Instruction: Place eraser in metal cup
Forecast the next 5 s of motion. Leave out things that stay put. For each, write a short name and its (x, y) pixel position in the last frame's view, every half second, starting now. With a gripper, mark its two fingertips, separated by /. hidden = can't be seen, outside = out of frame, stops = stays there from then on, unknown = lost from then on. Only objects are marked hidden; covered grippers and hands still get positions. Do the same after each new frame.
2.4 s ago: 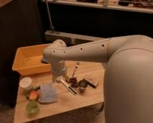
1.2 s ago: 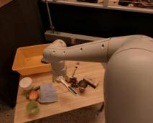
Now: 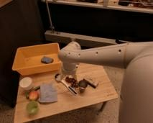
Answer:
whiteboard eraser: (91, 83) (91, 83) (91, 83) (91, 83) (91, 83) (91, 83) (91, 83) (91, 83) (91, 82) (92, 81) (91, 79)
robot's right gripper: (60, 78)/(74, 77) (69, 72)/(82, 71) (71, 73)/(84, 71) (82, 71)/(93, 66) (85, 74)/(94, 69) (86, 78)/(95, 72) (84, 80)/(92, 73) (83, 82)/(90, 75) (84, 82)/(91, 75) (87, 79)/(89, 77) (87, 75)/(87, 74)

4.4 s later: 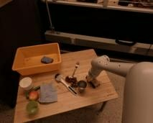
whiteboard eraser: (93, 82) (91, 79) (90, 74) (86, 71) (82, 73) (79, 75) (78, 78) (78, 80) (79, 80) (78, 80) (80, 76)
robot's right gripper: (86, 80)/(90, 77) (87, 76)/(88, 76) (86, 68)/(87, 68) (84, 66)/(85, 66) (79, 66)/(80, 65) (75, 69)/(76, 69) (75, 72)/(75, 72) (76, 73)/(77, 73) (77, 73)/(77, 73) (75, 73)/(76, 72) (77, 71)/(77, 71)

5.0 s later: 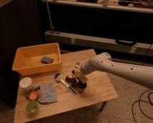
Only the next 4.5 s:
whiteboard eraser: (80, 76) (82, 79) (81, 82) (82, 82) (82, 83) stops
robot's right gripper: (77, 71)/(77, 71) (78, 74)/(79, 73) (78, 76)/(78, 76) (78, 78)/(79, 78) (79, 78)/(80, 78) (79, 79)/(80, 78) (79, 79)/(80, 78) (75, 82)/(82, 76) (73, 84)/(84, 74) (73, 84)/(83, 74)

